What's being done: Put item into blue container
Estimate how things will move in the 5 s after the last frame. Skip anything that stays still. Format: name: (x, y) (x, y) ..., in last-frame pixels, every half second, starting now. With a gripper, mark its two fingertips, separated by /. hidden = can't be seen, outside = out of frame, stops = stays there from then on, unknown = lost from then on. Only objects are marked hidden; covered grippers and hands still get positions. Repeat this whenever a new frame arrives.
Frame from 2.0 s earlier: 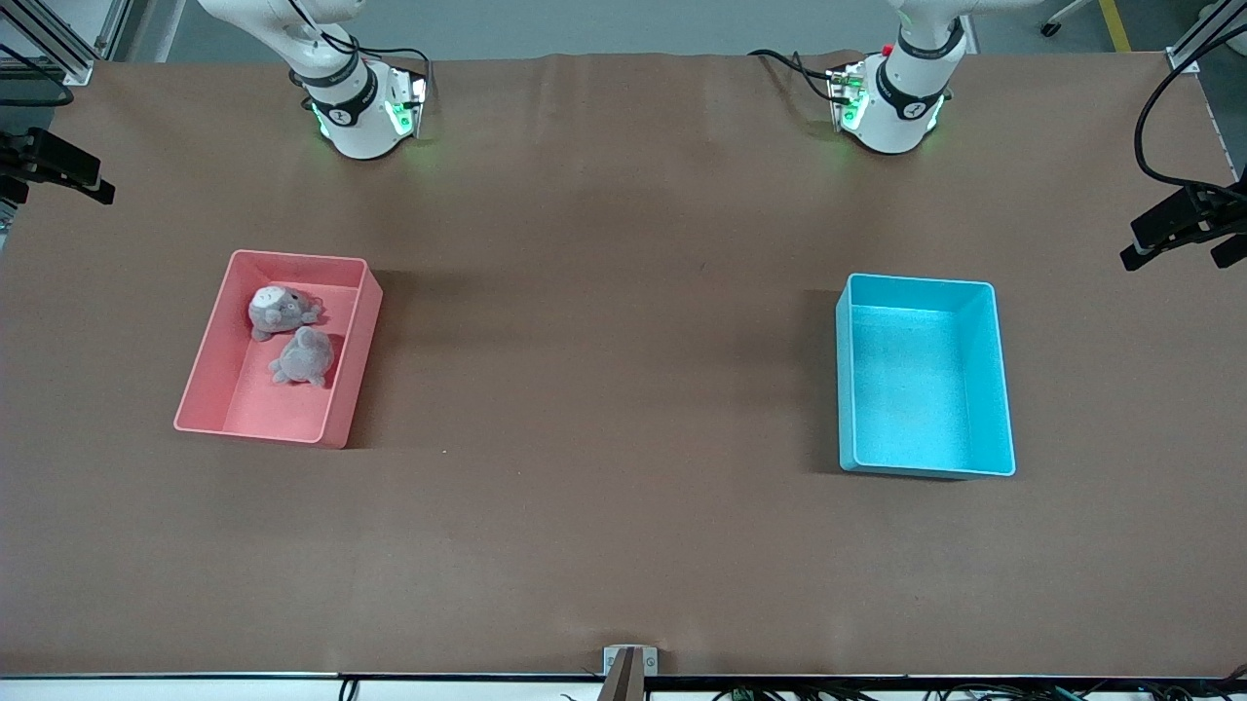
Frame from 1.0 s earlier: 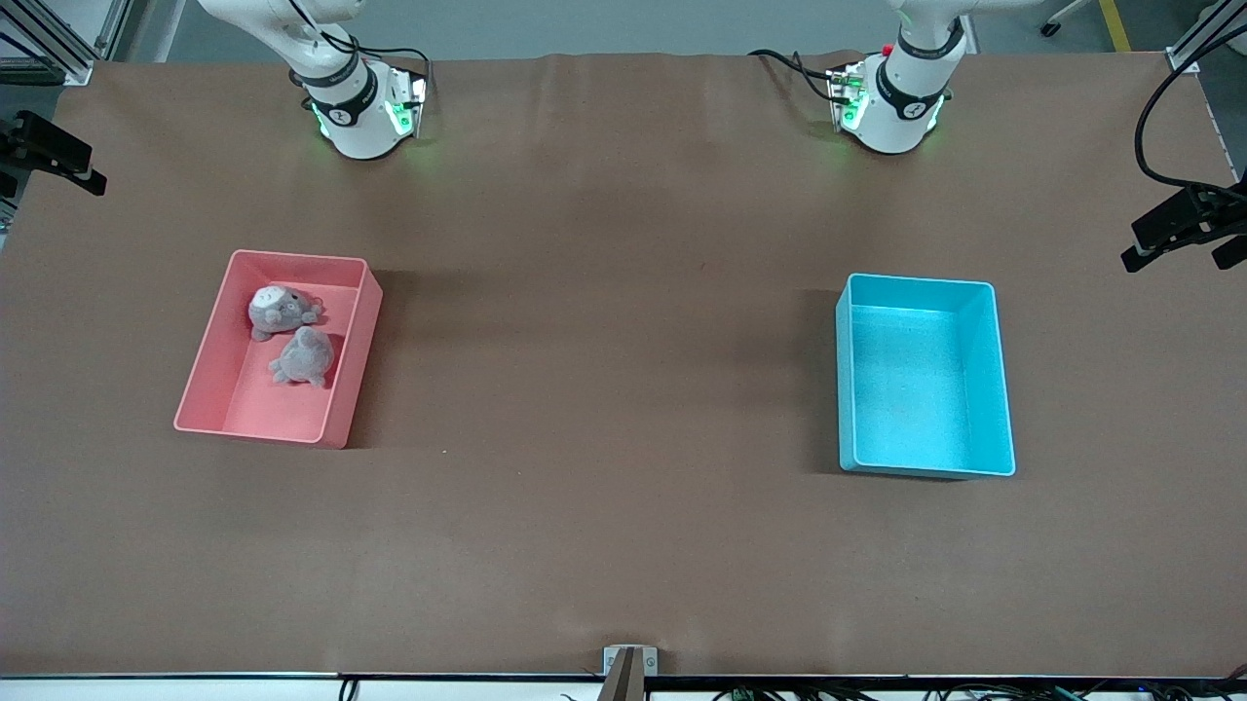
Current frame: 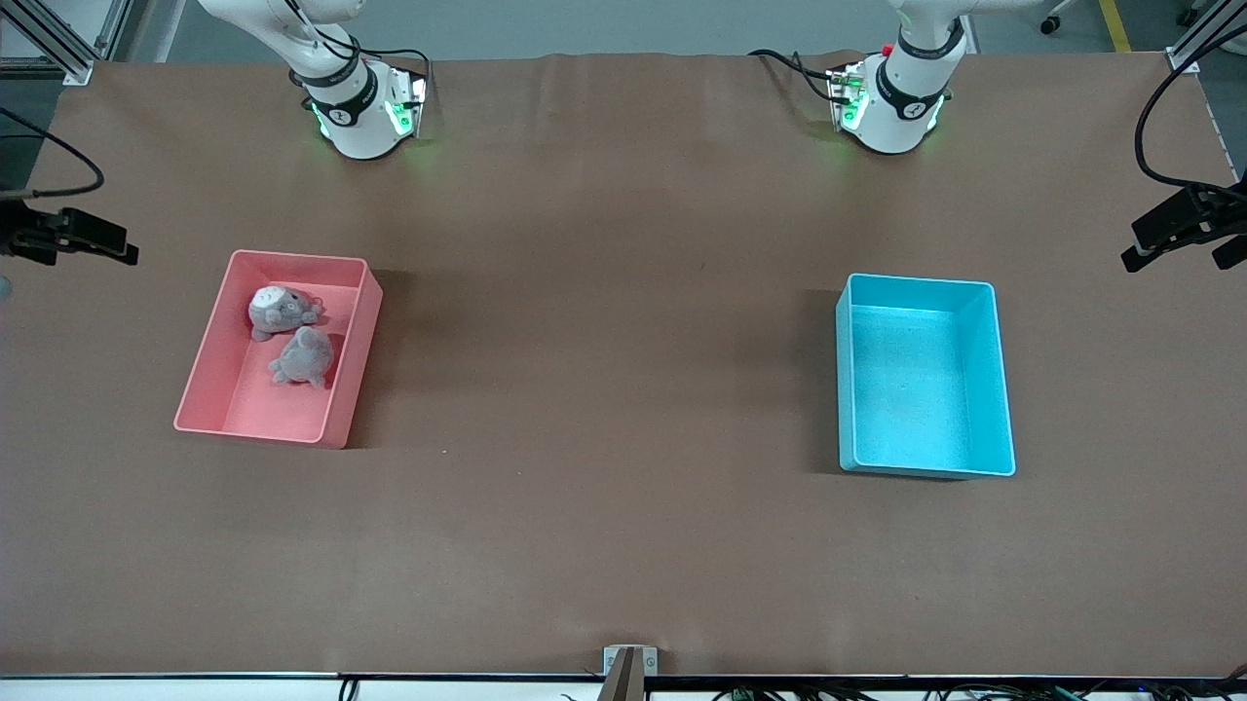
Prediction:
robot's right gripper: (59, 256)/(134, 256) (107, 296)/(173, 298) (202, 324)/(255, 328) (241, 310)/(288, 316) (242, 308)/(289, 314) (248, 301)/(296, 317) (246, 300)/(296, 317) (248, 304)/(296, 320) (252, 303)/(298, 320) (262, 301)/(293, 313) (271, 302)/(284, 307)

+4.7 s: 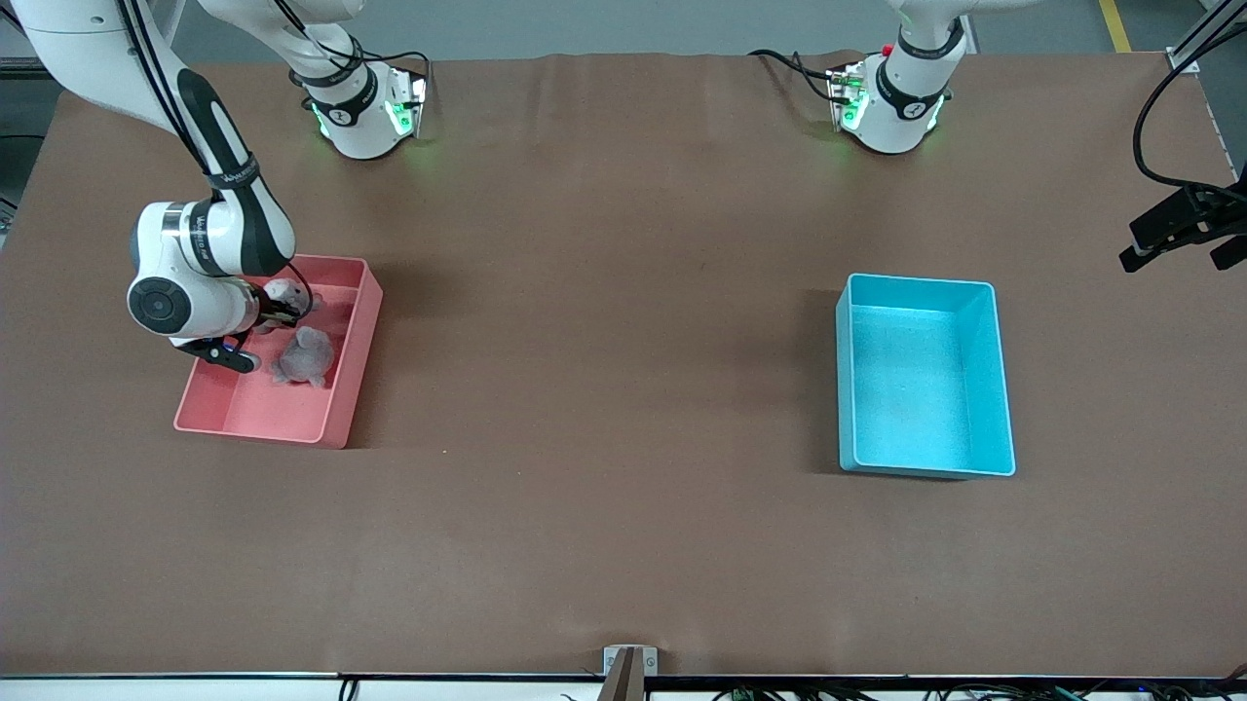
grey and white plush toy: (283, 306) (275, 310) (268, 314) (286, 318) (404, 321) (519, 335) (580, 352) (611, 368) (617, 375) stops
robot's left gripper: (1129, 265)/(1214, 262) (1127, 265)/(1212, 262) (1127, 265)/(1212, 262) (1127, 265)/(1212, 262) (1126, 265)/(1211, 262) (1125, 265)/(1211, 262) (1093, 272)/(1176, 273) (1036, 291)/(1111, 293) (999, 276)/(1071, 281) (934, 266)/(1003, 273) (868, 285)/(933, 289)
robot's right gripper: (268, 301)/(286, 308) (269, 302)/(281, 307) (243, 316)/(257, 321) (265, 318)/(279, 325) (394, 314)/(406, 323) (523, 322)/(533, 332) (585, 339)/(593, 349) (613, 357)/(620, 367) (609, 356)/(624, 377) (583, 346)/(618, 382) (477, 357)/(520, 394)

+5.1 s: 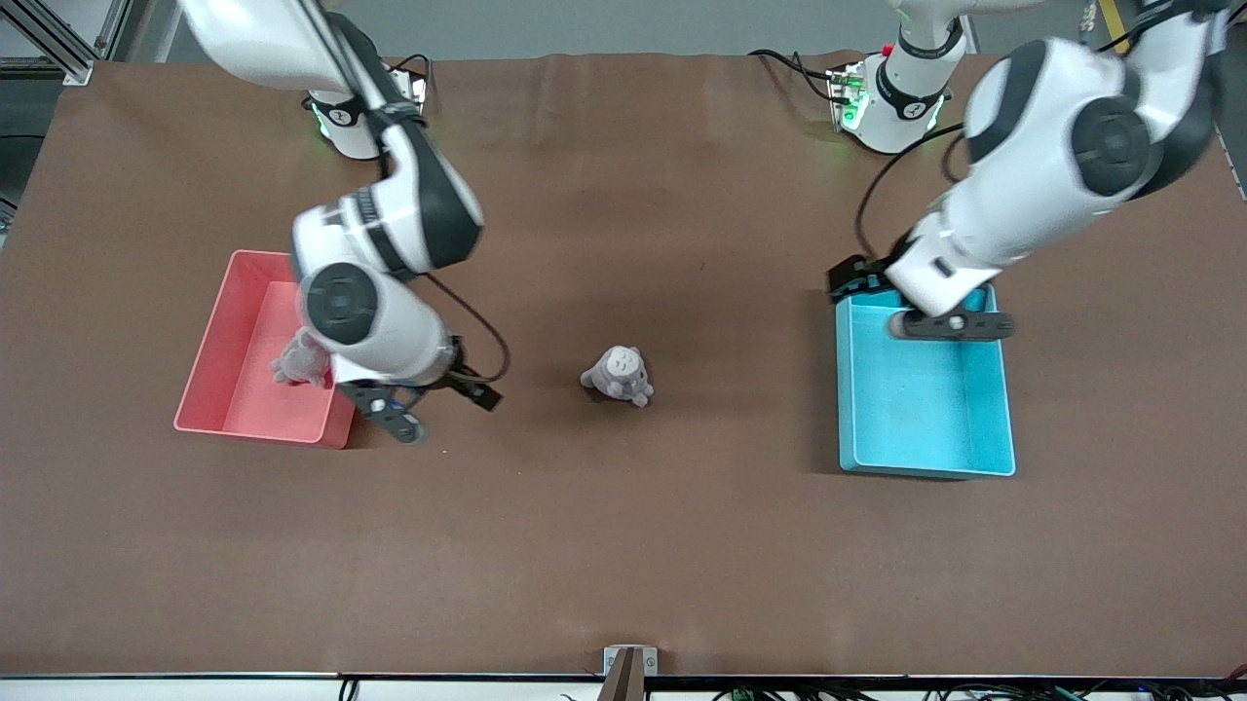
grey and white plush toy: (618, 376) (618, 376) (618, 376) (618, 376) (618, 376) (618, 376) (617, 377) (625, 383) (677, 381) (782, 373) (872, 368)
grey plush toy: (302, 358) (302, 358) (302, 358) (302, 358) (302, 358) (302, 358) (301, 358) (300, 357) (292, 356) (269, 355) (373, 348)
robot's left gripper: (836, 297)/(899, 299) (670, 308)/(727, 308) (627, 334)/(681, 333) (596, 359)/(646, 358) (590, 367)/(639, 366) (594, 374)/(642, 374) (601, 376)/(637, 376) (612, 385)/(627, 385) (667, 380)/(683, 380) (786, 371)/(804, 374) (907, 360)/(924, 367)
robot's right gripper: (442, 359)/(488, 395) (310, 362)/(362, 381) (270, 359)/(318, 371) (282, 351)/(328, 362) (281, 346)/(326, 358) (285, 345)/(329, 357) (292, 347)/(327, 357) (302, 351)/(319, 356) (302, 352)/(314, 356) (261, 349)/(275, 353) (350, 341)/(364, 348)

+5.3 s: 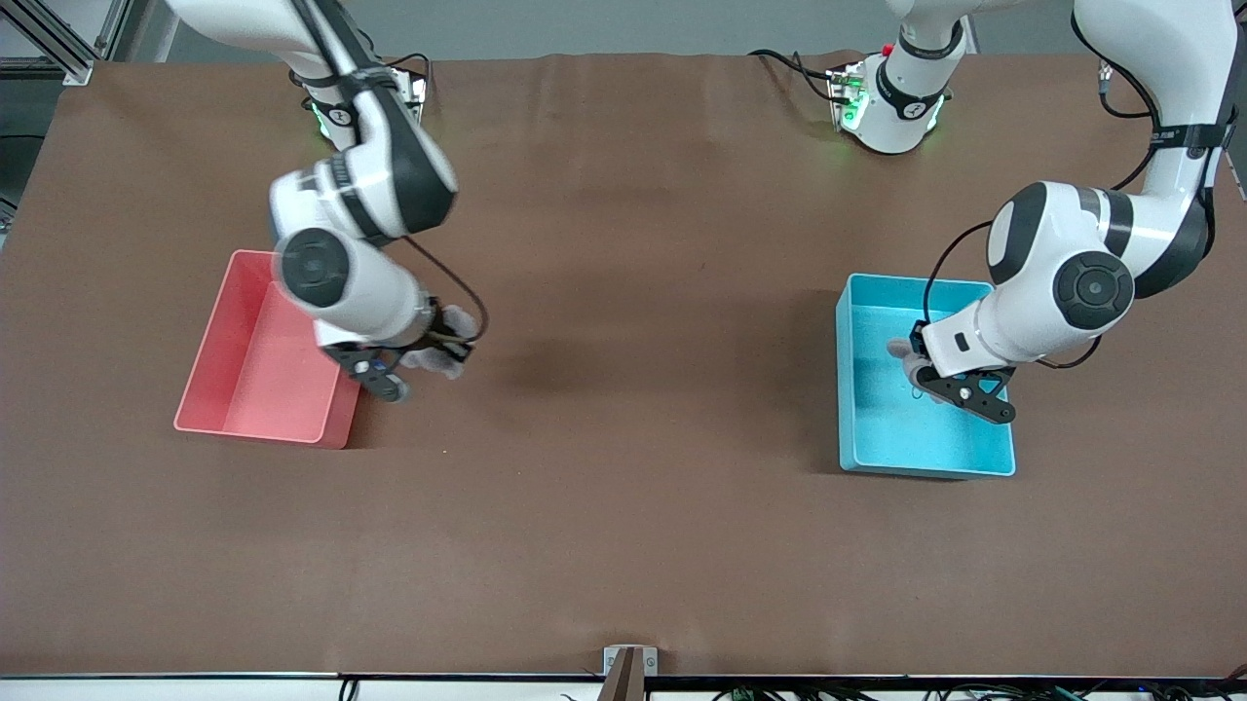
grey and white plush toy: (929, 364) (945, 381) (945, 397) (942, 406) (938, 415) stops
grey plush toy: (440, 343) (555, 350) (591, 367) (597, 372) (602, 376) (604, 378) (604, 378) (604, 378) (604, 378) (604, 379) (609, 389)
robot's left gripper: (924, 360)/(940, 367) (945, 376)/(960, 384) (945, 387)/(961, 396) (929, 385)/(974, 408) (877, 351)/(939, 367) (741, 335)/(801, 338) (635, 334)/(690, 331) (602, 362)/(655, 355) (587, 380)/(638, 373) (581, 370)/(629, 364) (597, 380)/(621, 377)
robot's right gripper: (443, 335)/(455, 344) (559, 337)/(569, 347) (597, 358)/(605, 368) (610, 366)/(618, 377) (602, 357)/(628, 393) (556, 362)/(602, 392) (375, 381)/(436, 396) (219, 396)/(284, 404) (109, 387)/(176, 388) (104, 377)/(172, 379) (84, 361)/(155, 363)

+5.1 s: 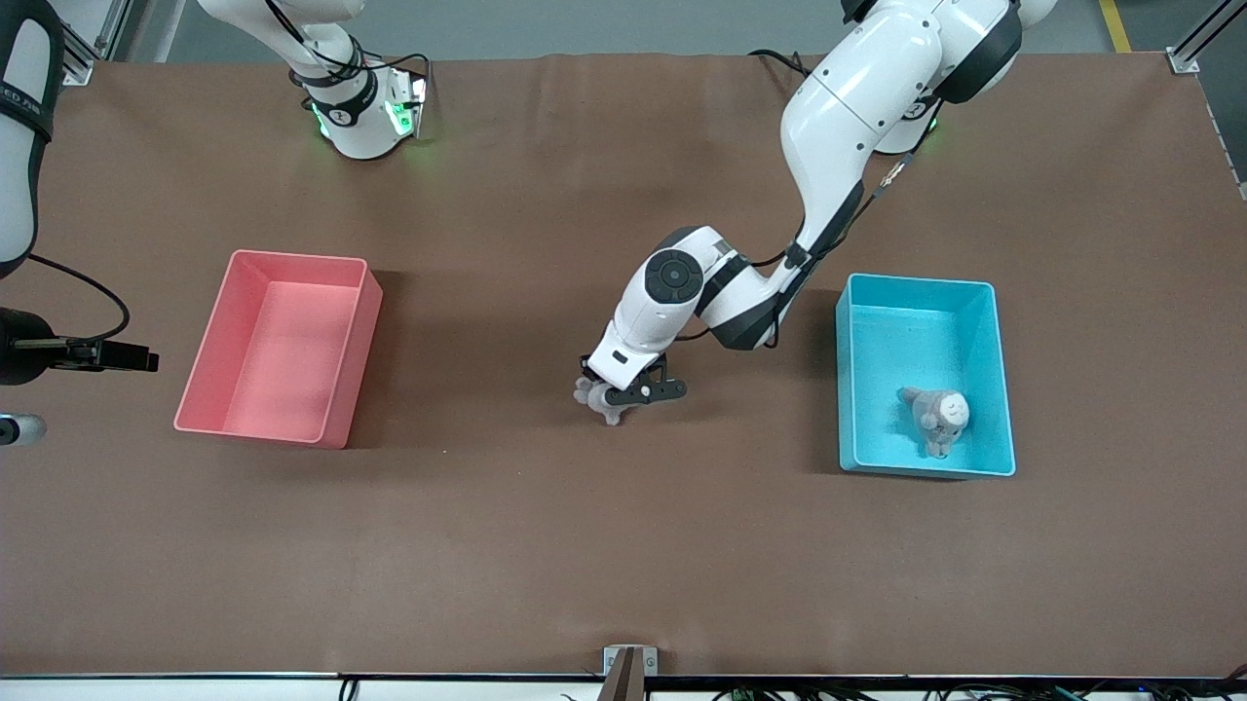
grey plush toy: (610, 391) (700, 399) (776, 383) (852, 367) (899, 359) (896, 367) stops
robot's left gripper: (601, 383)/(618, 381) (694, 389)/(710, 389) (856, 349)/(874, 352) (926, 339)/(943, 343) (898, 349)/(913, 354) (913, 356)/(962, 368) (1047, 320)/(1119, 326) (1070, 284)/(1150, 290) (1077, 263)/(1159, 261) (1067, 254)/(1149, 248) (1068, 254)/(1151, 248)
robot's right gripper: (84, 360)/(154, 363) (68, 354)/(140, 357) (65, 337)/(137, 340) (54, 330)/(128, 332) (34, 309)/(111, 312) (24, 278)/(102, 281) (18, 249)/(97, 251) (11, 216)/(93, 215) outside/(73, 196) stops

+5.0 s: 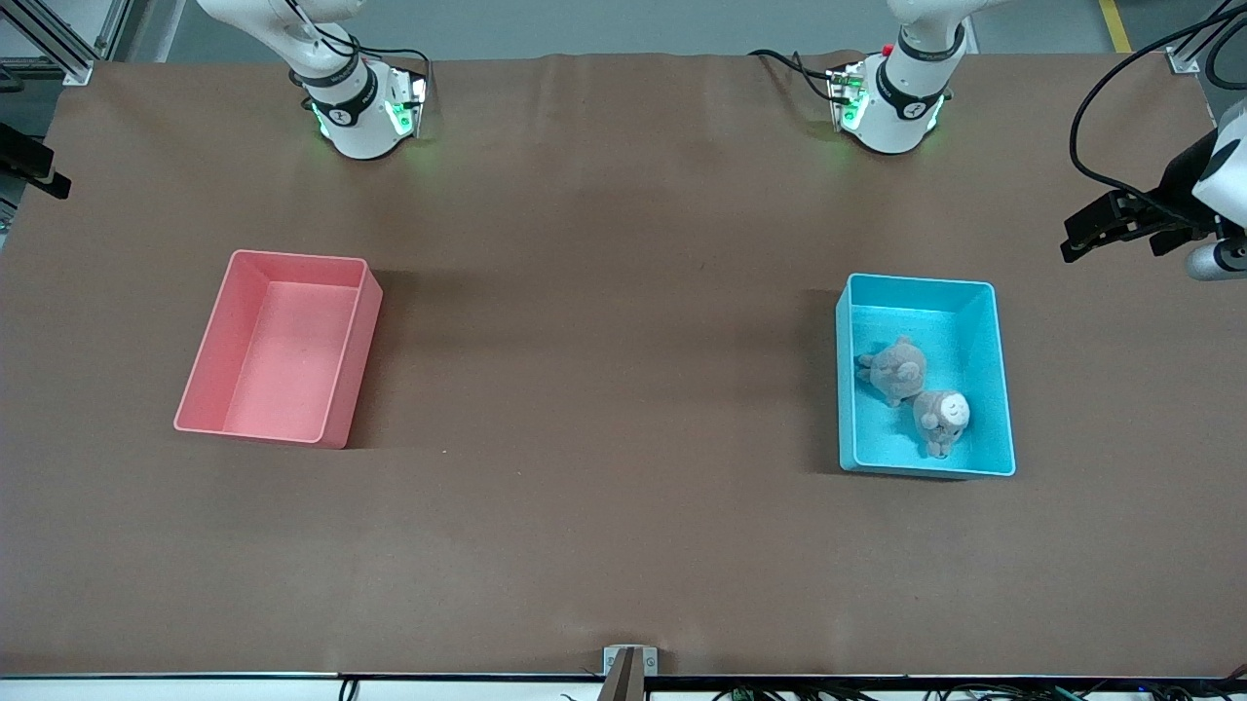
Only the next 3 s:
robot's right gripper: outside/(67, 192) outside/(78, 183) outside/(83, 177) outside/(84, 179) (3, 181)/(89, 179) stops

